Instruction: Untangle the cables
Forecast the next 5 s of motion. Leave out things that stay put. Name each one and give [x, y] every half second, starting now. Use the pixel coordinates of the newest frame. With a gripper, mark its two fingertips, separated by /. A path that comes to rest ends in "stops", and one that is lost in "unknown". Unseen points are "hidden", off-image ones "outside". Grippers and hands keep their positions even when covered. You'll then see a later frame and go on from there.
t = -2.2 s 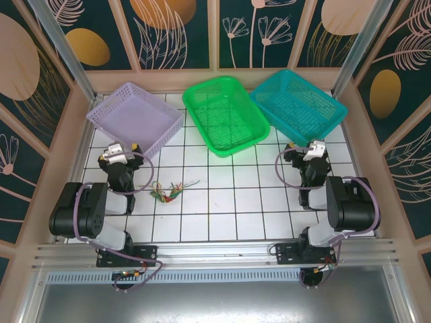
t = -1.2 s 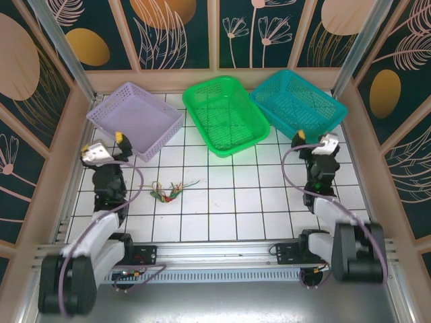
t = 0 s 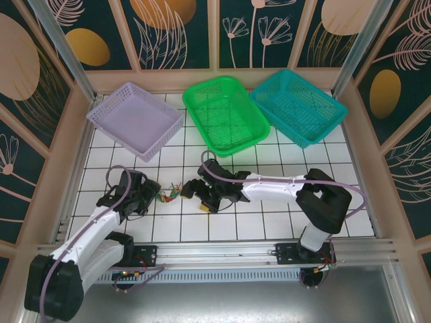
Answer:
multicolored wire bundle: [167, 192] [178, 187] [189, 182] [197, 177] [202, 171] [212, 163] [229, 154] [246, 143] [246, 145] [241, 151] [242, 155]
yellow-green striped wire: [172, 190] [183, 186] [194, 182] [202, 177] [207, 172] [216, 163] [232, 153] [249, 143] [249, 145] [244, 151] [245, 155]
robot's left gripper: [148, 202]/[156, 189] [158, 196]/[159, 194] [178, 182]/[179, 181] [191, 173]/[192, 172] [197, 168]/[198, 167] [201, 161]/[202, 161] [227, 161]/[228, 161] [234, 164]/[247, 161] [230, 169]/[236, 149] [227, 164]/[231, 146] [232, 154]/[232, 152]
robot's right gripper: [184, 196]/[200, 207] [187, 194]/[201, 206] [190, 184]/[201, 195] [203, 170]/[208, 180] [209, 166]/[214, 179] [218, 166]/[218, 167] [237, 159]/[237, 160] [263, 140]/[263, 141] [258, 143]/[259, 143] [245, 150]/[247, 150] [248, 152]/[249, 152]

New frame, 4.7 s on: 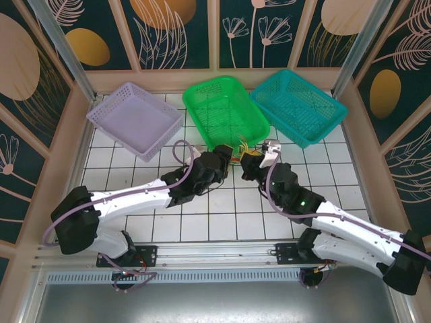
multicolored wire bundle: [239, 154] [244, 156] [250, 158] [254, 159] [251, 160] [265, 152] [262, 143] [249, 150] [246, 153] [247, 157] [253, 160]
yellow-green striped wire: [242, 153] [247, 156] [252, 158] [256, 159] [253, 160] [265, 152] [263, 143] [250, 149] [248, 152] [248, 156] [253, 159]
robot's left gripper: [229, 160]/[231, 150] [232, 148]/[234, 147] [240, 158]/[242, 158] [242, 154]/[244, 154] [244, 157]/[247, 158] [253, 167]/[267, 175] [221, 154]/[229, 141] [242, 165]/[239, 146] [241, 154]/[241, 151] [242, 144]/[243, 143] [250, 172]/[253, 174]
robot's right gripper: [244, 151]/[245, 151] [251, 145]/[251, 146] [254, 150]/[262, 166] [249, 152]/[257, 164] [250, 159]/[251, 160] [267, 149]/[267, 150] [273, 133]/[274, 133] [256, 141]/[257, 140] [255, 146]/[256, 145] [260, 138]/[260, 139] [258, 171]/[258, 172]

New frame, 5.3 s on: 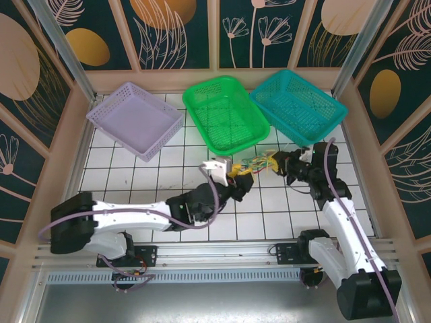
multicolored wire bundle: [257, 162] [259, 155] [256, 157] [257, 162] [255, 164] [249, 163] [241, 160] [236, 158] [234, 154] [229, 153] [224, 156]
yellow-green striped wire: [257, 161] [257, 155] [255, 157] [256, 162] [255, 163] [250, 165] [243, 167] [238, 167] [236, 164] [230, 164] [224, 165]
robot's left gripper: [240, 165]/[251, 169] [235, 168]/[241, 161] [244, 171]/[249, 164] [250, 169]/[256, 162] [249, 164]/[249, 163] [226, 154]/[228, 154] [230, 153]/[231, 154] [232, 155]/[233, 156] [230, 149]/[231, 149] [223, 152]/[224, 153] [222, 153]/[223, 154]
robot's right gripper: [268, 158]/[268, 159] [273, 148]/[274, 149] [266, 152]/[266, 154] [265, 159]/[265, 161] [263, 161]/[263, 162] [269, 141]/[278, 149] [240, 156]/[249, 153] [239, 158]/[241, 157] [246, 148]/[248, 147] [241, 150]/[242, 150] [243, 146]/[244, 145]

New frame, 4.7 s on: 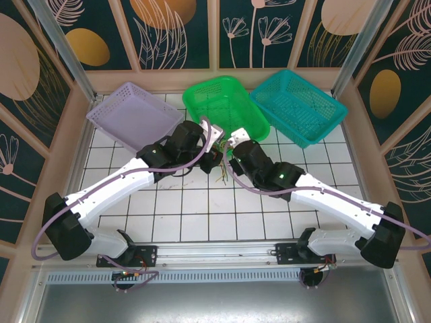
multicolored wire bundle: [224, 155] [225, 157] [228, 154] [230, 154] [233, 154] [232, 156] [235, 160] [242, 153] [246, 144] [253, 145] [259, 150]
yellow-green striped wire: [224, 165] [224, 165] [229, 163] [232, 163] [234, 163] [232, 166] [236, 171] [244, 168] [246, 166] [255, 163] [263, 165]
robot's left gripper: [220, 154]/[221, 155] [221, 155]/[222, 155] [219, 153]/[220, 154] [224, 153]/[225, 153] [224, 155]/[226, 155] [224, 156]/[225, 156] [231, 161]/[232, 161] [239, 160]/[240, 161] [245, 155]/[246, 156] [218, 158]/[231, 164] [229, 157]/[244, 159]
robot's right gripper: [240, 148]/[241, 148] [241, 149]/[246, 144] [248, 141]/[257, 153] [233, 147]/[230, 169] [239, 146]/[234, 170] [241, 140]/[235, 166] [241, 140]/[238, 153] [246, 136]/[247, 137] [250, 120]/[251, 120] [266, 112]/[267, 113] [259, 132]/[260, 133]

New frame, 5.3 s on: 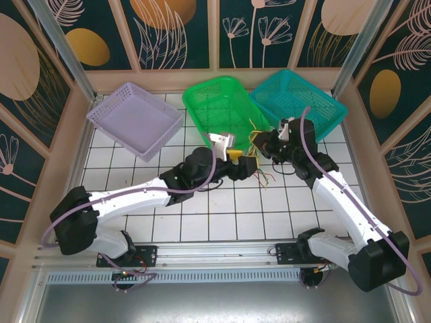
multicolored wire bundle: [256, 155] [253, 155] [256, 157] [262, 156] [260, 157] [257, 158] [254, 159] [232, 162] [192, 168] [184, 172] [186, 175]
yellow-green striped wire: [261, 172] [259, 171] [262, 173] [270, 171] [268, 171] [265, 173] [261, 174] [242, 175] [212, 177] stops
robot's left gripper: [242, 152]/[258, 158] [253, 160]/[253, 160] [252, 162]/[258, 166] [250, 164]/[261, 169] [257, 164]/[258, 164] [251, 166]/[253, 167] [251, 166]/[252, 166] [236, 167]/[237, 167] [187, 179]/[189, 179] [183, 181]/[184, 181] [184, 183]/[186, 183]
robot's right gripper: [253, 140]/[253, 141] [251, 140]/[252, 141] [255, 141]/[256, 142] [258, 139]/[259, 140] [258, 141]/[259, 142] [267, 141]/[275, 147] [271, 153]/[277, 159] [273, 164]/[278, 170] [243, 181]/[250, 187] [233, 177]/[237, 185] [232, 173]/[235, 178]

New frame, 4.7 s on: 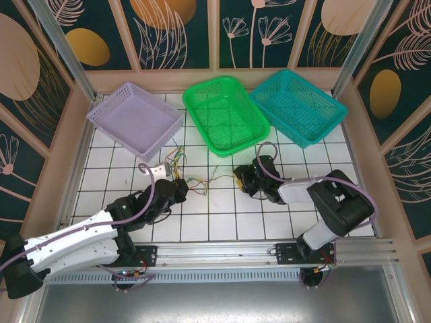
multicolored wire bundle: [184, 173] [188, 176] [196, 178] [211, 176] [222, 181] stops
yellow-green striped wire: [210, 180] [214, 180] [222, 175] [247, 150] [245, 158] [238, 160] [231, 160] [217, 155] [208, 154] [217, 158] [224, 150]
robot's left gripper: [183, 182]/[185, 182] [185, 184]/[187, 184] [195, 188]/[196, 188] [213, 185]/[214, 185] [216, 184]/[227, 177] [217, 156]/[229, 148] [218, 149]/[218, 149] [182, 146]/[183, 146] [165, 137]/[165, 137] [164, 141]/[164, 139] [152, 149]/[154, 135]
robot's right gripper: [234, 173]/[237, 180] [231, 175]/[232, 178] [243, 163]/[243, 163] [266, 140]/[266, 140] [260, 145]/[260, 145] [252, 146]/[252, 146] [242, 150]/[242, 150] [254, 149]/[254, 149] [248, 164]/[248, 164] [248, 160]/[248, 160] [252, 146]/[252, 146]

